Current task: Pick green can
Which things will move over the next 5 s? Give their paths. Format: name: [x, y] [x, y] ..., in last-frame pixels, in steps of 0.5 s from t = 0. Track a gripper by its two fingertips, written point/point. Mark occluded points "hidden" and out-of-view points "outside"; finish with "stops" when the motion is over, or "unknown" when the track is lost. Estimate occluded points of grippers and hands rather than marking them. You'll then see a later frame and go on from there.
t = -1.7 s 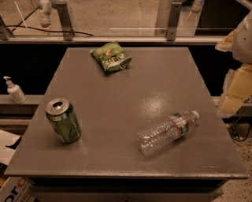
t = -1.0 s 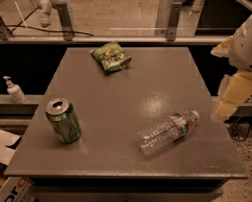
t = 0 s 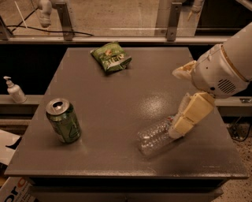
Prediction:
robot gripper: [172, 135]/[173, 73] [152, 142]/[155, 79] [151, 143]/[156, 80] [150, 138]/[157, 79] [132, 129]/[144, 75] [115, 128]/[126, 73] [100, 138]/[108, 80] [85, 147]/[91, 87] [73, 154]/[78, 94] [64, 145]/[70, 108] [63, 139]/[70, 114]

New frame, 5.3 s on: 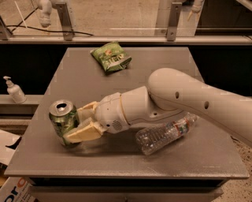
green soda can: [66, 123] [90, 108] [111, 97] [124, 87] [126, 77] [128, 68] [129, 59] stops
robot gripper: [65, 137]/[72, 114] [88, 121]/[96, 101] [108, 109]/[117, 90] [121, 98]/[130, 81] [122, 87]/[132, 73] [124, 77]/[133, 65] [124, 67]/[133, 56] [124, 67]/[132, 57] [123, 67]/[132, 57] [123, 69]/[131, 59] [123, 71]/[131, 60]

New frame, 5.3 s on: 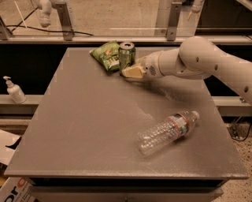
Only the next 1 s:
robot gripper: [122, 72]/[131, 62] [121, 80]/[137, 58] [127, 83]/[150, 58]

